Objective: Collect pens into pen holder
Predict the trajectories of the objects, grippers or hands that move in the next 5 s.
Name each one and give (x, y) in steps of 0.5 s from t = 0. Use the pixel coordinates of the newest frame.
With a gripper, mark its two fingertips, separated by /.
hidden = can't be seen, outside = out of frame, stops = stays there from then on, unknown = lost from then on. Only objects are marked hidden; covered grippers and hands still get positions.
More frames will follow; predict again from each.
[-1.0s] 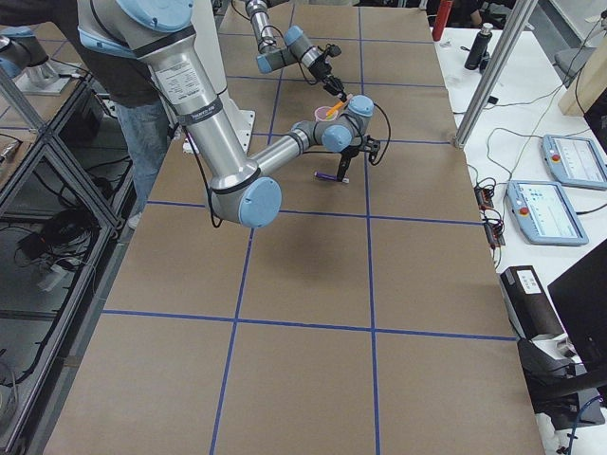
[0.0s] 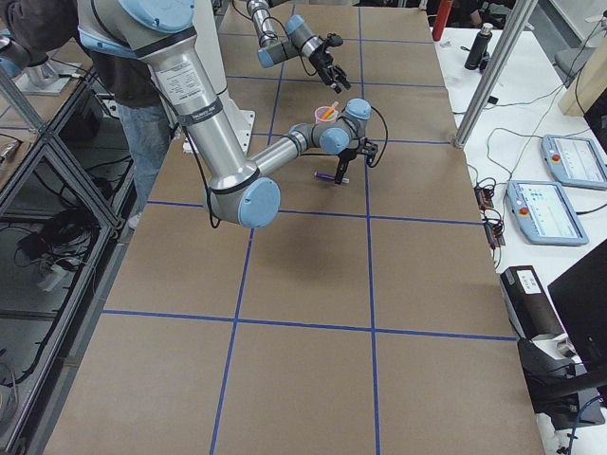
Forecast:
purple pen: (332, 177) (332, 177) (332, 177) (332, 177) (340, 163) (349, 148) (357, 133) (349, 124) (340, 114) (330, 105) (329, 106)
robot's left gripper: (349, 92)/(340, 96) (367, 75)/(359, 77) (378, 63)/(370, 66) (379, 62)/(371, 65) (379, 63)/(373, 65) (385, 56)/(380, 58) (390, 41)/(384, 47) (391, 38)/(385, 46) (391, 41)/(386, 50) stops
robot's right gripper: (343, 168)/(338, 184) (343, 170)/(338, 184) (342, 174)/(339, 183) (341, 177)/(338, 185) (340, 179)/(339, 183) (347, 167)/(346, 171) (365, 134)/(365, 137) (370, 104)/(371, 108) (349, 90)/(351, 94) (340, 91)/(342, 94) (340, 93)/(343, 96)

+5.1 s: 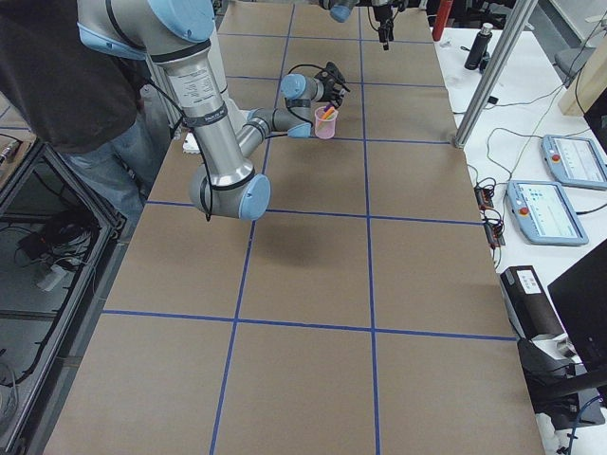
robot's left gripper: (390, 46)/(385, 55) (390, 48)/(386, 57) (391, 48)/(386, 57) (395, 33)/(391, 41) (392, 12)/(386, 22) outside outside outside outside outside outside
robot's right gripper: (340, 93)/(342, 97) (337, 96)/(340, 100) (332, 89)/(342, 103) (342, 88)/(353, 105) (368, 115)/(375, 136) (372, 171)/(381, 194) (373, 213)/(381, 240) (354, 257)/(357, 287) (344, 266)/(342, 298) (339, 289)/(338, 323) (339, 286)/(338, 320)

